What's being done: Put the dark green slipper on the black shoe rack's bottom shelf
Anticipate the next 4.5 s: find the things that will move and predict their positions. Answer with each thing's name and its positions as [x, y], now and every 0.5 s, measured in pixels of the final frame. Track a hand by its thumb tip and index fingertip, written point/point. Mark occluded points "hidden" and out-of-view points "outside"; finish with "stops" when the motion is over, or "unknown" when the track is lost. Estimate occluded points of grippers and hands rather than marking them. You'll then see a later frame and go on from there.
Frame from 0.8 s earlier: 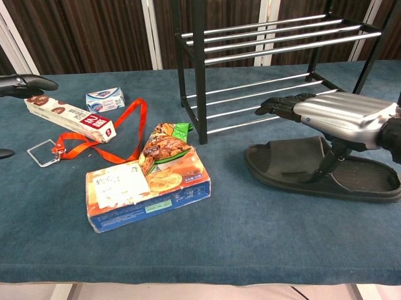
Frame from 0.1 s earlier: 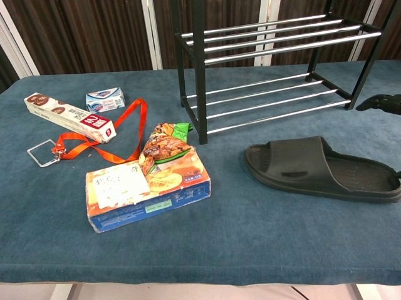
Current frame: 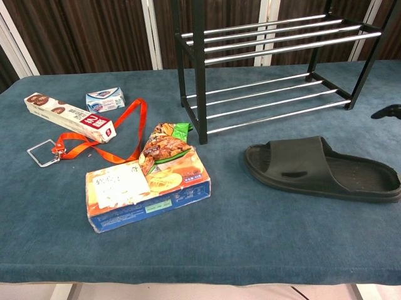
dark green slipper: [321, 170] [320, 169] [320, 170] [333, 136] [339, 103] [316, 81] [297, 77] [283, 81] [276, 90] [274, 94]
right robot hand: [400, 186]/[372, 117] [385, 196]/[359, 141] [382, 198]/[352, 158] [385, 163]/[366, 137] [378, 130]/[371, 115] [336, 104]/[340, 93] [307, 96]/[314, 89] [296, 95]/[305, 87] [292, 93]/[304, 94] [292, 91]/[307, 96]

